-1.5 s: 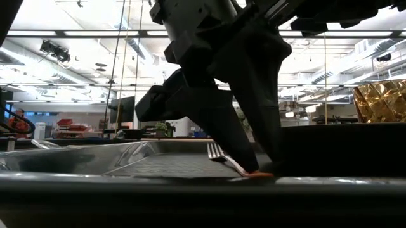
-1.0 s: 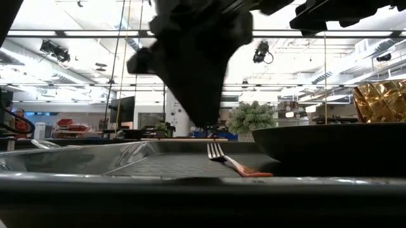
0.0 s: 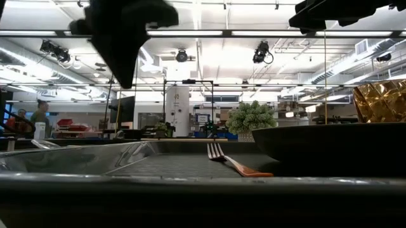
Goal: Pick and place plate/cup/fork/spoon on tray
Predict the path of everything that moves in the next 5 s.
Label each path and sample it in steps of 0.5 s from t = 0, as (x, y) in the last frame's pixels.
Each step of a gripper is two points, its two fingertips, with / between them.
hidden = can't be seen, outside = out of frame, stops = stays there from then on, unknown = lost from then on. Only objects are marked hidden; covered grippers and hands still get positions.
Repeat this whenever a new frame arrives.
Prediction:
spoon with light wooden handle: (63, 148) (63, 148) (63, 148) (63, 148) (63, 148) (76, 147) (84, 147) (86, 148) (87, 147) (89, 147) (91, 147)
robot's left gripper: (128, 89)/(128, 89) (71, 119)/(83, 120) (59, 140)/(81, 142) (66, 142)/(86, 144) (67, 151)/(87, 152) (69, 153)/(81, 155) (72, 153)/(75, 156) (73, 151)/(78, 155) (81, 131)/(95, 136) (86, 146)/(97, 149) (85, 152)/(96, 154)
robot's right gripper: (309, 16)/(292, 24) (308, 14)/(291, 22) outside/(297, 11) outside/(304, 1) outside outside outside outside stops

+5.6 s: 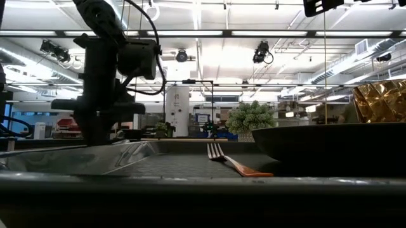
spoon with light wooden handle: (94, 147) (126, 127) (170, 94) (211, 72) (198, 94) (172, 125) (161, 147) (164, 158) (167, 161) stops
robot's left gripper: (94, 151)/(98, 152) (131, 131)/(136, 130) (175, 98)/(180, 95) (214, 88)/(220, 81) (215, 70)/(222, 64) (187, 128)/(196, 123) (171, 148)/(180, 145) (171, 161)/(181, 158) (170, 164)/(194, 155) (166, 162)/(192, 153) (179, 133)/(201, 124)
robot's right gripper: outside outside/(309, 2) outside/(308, 5) outside/(311, 12) outside/(311, 12) (338, 9)/(312, 20) (341, 7)/(313, 18) (342, 6)/(313, 17) (342, 5)/(314, 17) (343, 1)/(314, 13) outside/(313, 11)

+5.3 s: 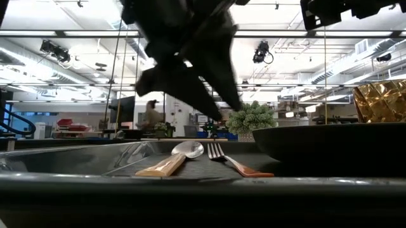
robot's left gripper: (218, 119)/(236, 110) (230, 142)/(247, 135) (218, 139)/(230, 136) (229, 132)/(226, 137) (229, 126)/(223, 134) (222, 128)/(216, 133) (219, 126)/(219, 128) (204, 113)/(204, 114) (206, 61)/(206, 61) (200, 40)/(200, 40) (193, 11)/(193, 11)
robot's right gripper: outside/(312, 8) outside/(310, 9) outside outside (277, 12)/(276, 16) (278, 13)/(276, 20) (280, 17)/(274, 27) (298, 1)/(292, 12) outside/(312, 2) outside/(320, 4) outside/(325, 10)

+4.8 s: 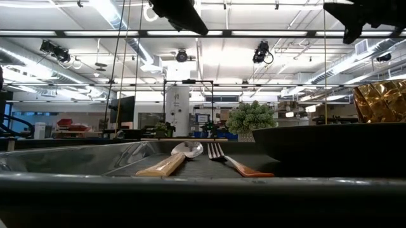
robot's left gripper: (208, 34)/(208, 34) outside outside outside (99, 30)/(98, 29) (97, 29)/(97, 29) (91, 23)/(88, 20) stops
robot's right gripper: outside/(325, 5) (327, 10)/(322, 20) (321, 26)/(319, 35) (317, 38)/(316, 41) (314, 48)/(314, 48) (313, 51)/(314, 53) stops

